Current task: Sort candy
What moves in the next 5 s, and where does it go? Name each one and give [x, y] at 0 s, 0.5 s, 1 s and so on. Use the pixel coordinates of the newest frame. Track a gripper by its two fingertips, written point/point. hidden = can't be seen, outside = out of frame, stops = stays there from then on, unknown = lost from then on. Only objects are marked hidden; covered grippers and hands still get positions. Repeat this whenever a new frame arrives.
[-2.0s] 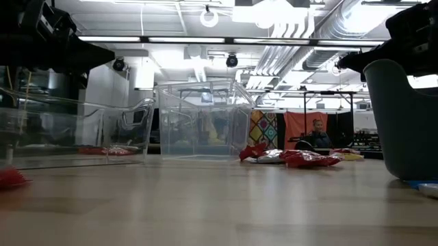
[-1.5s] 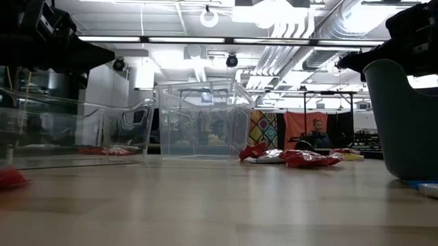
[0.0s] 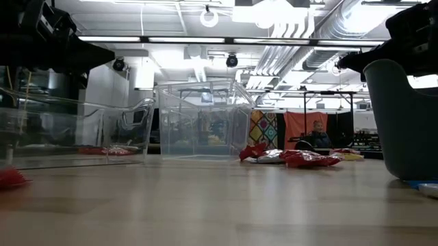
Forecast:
yellow candy packet: [348, 156] [348, 156] [348, 156] [348, 156] [348, 156] [348, 156] [348, 156] [347, 154] [325, 133] [273, 89] [229, 62]
robot's left gripper: [114, 56]/[114, 56] [114, 56]/[114, 56] [114, 53]/[114, 53] [116, 37]/[116, 36] [144, 38]/[146, 32] [163, 57]/[166, 53] [155, 41]/[156, 36] [154, 42]/[155, 37] [154, 39]/[156, 33] [155, 35]/[156, 28] [155, 35]/[156, 29]
robot's right gripper: [342, 63]/[342, 63] [342, 58]/[342, 58] [341, 12]/[341, 12] [332, 83]/[337, 82] [333, 116]/[347, 116] [334, 139]/[349, 139] [337, 154]/[352, 152] [341, 160]/[348, 158] [335, 132]/[336, 132] [254, 60]/[254, 60] [224, 56]/[224, 57]

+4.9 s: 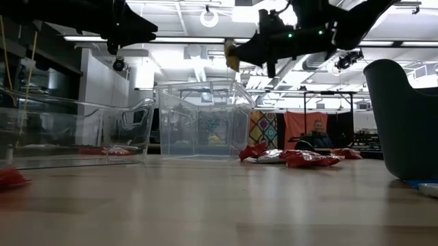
yellow candy packet: [232, 55] [217, 91] [201, 127] [192, 148] stops
robot's left gripper: [155, 35]/[156, 29] [154, 41]/[155, 36] [154, 45]/[155, 39] [153, 57]/[158, 56] [127, 100]/[134, 100] [121, 129]/[128, 130] [108, 140]/[116, 142] [114, 147]/[122, 149] [129, 146]/[136, 145] [130, 143]/[137, 142] [134, 146]/[140, 145]
robot's right gripper: [229, 55]/[230, 56] [208, 72]/[212, 77] [208, 71]/[215, 79] [217, 33]/[222, 42] [222, 44]/[226, 52] [221, 43]/[226, 52] [222, 45]/[227, 54] stops

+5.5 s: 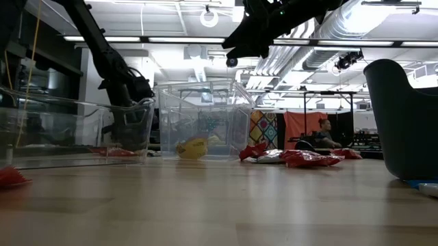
yellow candy packet: [136, 153] [135, 152] [136, 124] [167, 62] [189, 47] [213, 120] [216, 152] stops
robot's left gripper: [134, 150]/[141, 149] [135, 151]/[136, 151] [138, 125]/[138, 125] [166, 56]/[166, 56] [190, 44]/[190, 44] [203, 56]/[205, 53] [193, 34]/[193, 20] [119, 1]/outside outside outside outside
robot's right gripper: [223, 47]/[228, 56] [223, 47]/[228, 56] [222, 45]/[227, 54] [218, 36]/[223, 46] [222, 29]/[227, 39] [222, 28]/[227, 38] [226, 34]/[230, 43] [227, 36]/[231, 45] [227, 35]/[231, 46] [225, 32]/[229, 42] [225, 32]/[229, 42]

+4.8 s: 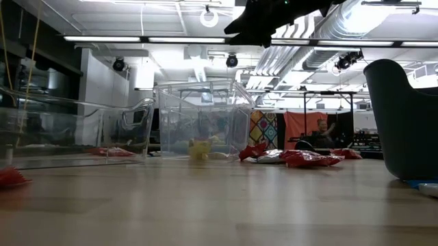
yellow candy packet: hidden hidden hidden [131, 9] [172, 23] [198, 36] [202, 63] [177, 145] stops
robot's left gripper: outside outside outside outside [165, 19]/[165, 19] [187, 30]/[187, 30] [199, 36]/[199, 36] [198, 40]/[201, 39] [181, 10]/[173, 0] outside outside

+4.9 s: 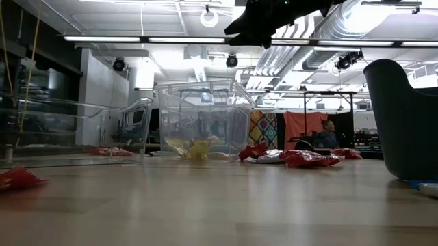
yellow candy packet: hidden hidden hidden hidden hidden [190, 46] [211, 90] [223, 127] [221, 140] [220, 148] [220, 148]
robot's left gripper: outside outside outside outside outside [191, 33]/[191, 33] [211, 49]/[213, 48] [206, 50]/[208, 44] [201, 10]/outside stops
robot's right gripper: [225, 33]/[230, 43] [226, 33]/[230, 43] [226, 35]/[230, 44] [226, 35]/[230, 45] [226, 33]/[230, 43] [225, 33]/[230, 43] [226, 36]/[231, 45] [243, 18]/[247, 30] [246, 9]/[247, 25] outside outside

